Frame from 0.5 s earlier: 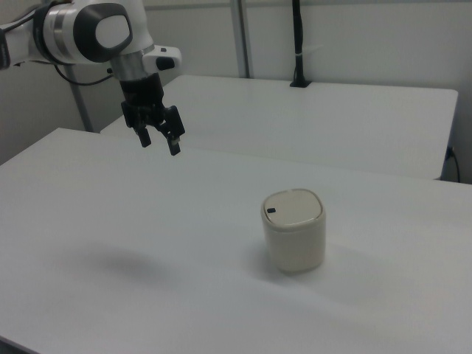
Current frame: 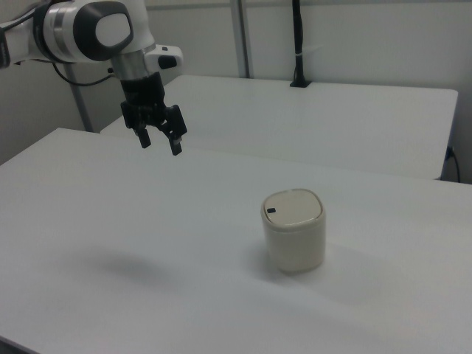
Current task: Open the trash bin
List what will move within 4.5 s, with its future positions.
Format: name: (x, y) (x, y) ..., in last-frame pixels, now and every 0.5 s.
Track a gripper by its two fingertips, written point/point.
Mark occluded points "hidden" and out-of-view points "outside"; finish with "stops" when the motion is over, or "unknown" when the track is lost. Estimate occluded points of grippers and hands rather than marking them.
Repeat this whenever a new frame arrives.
beige trash bin lid: (293, 207) (293, 207) (293, 207) (293, 207) (293, 207) (293, 207) (293, 206) (299, 197) (305, 188) (310, 181)
gripper: (178, 153)/(149, 147) (175, 156)/(155, 151) (186, 155)/(185, 155) (247, 163)/(246, 163) (269, 190)/(269, 190) (274, 199)/(274, 199) (275, 207)/(275, 206) (276, 202)/(276, 202) (230, 171)/(227, 170) (183, 157)/(158, 149)

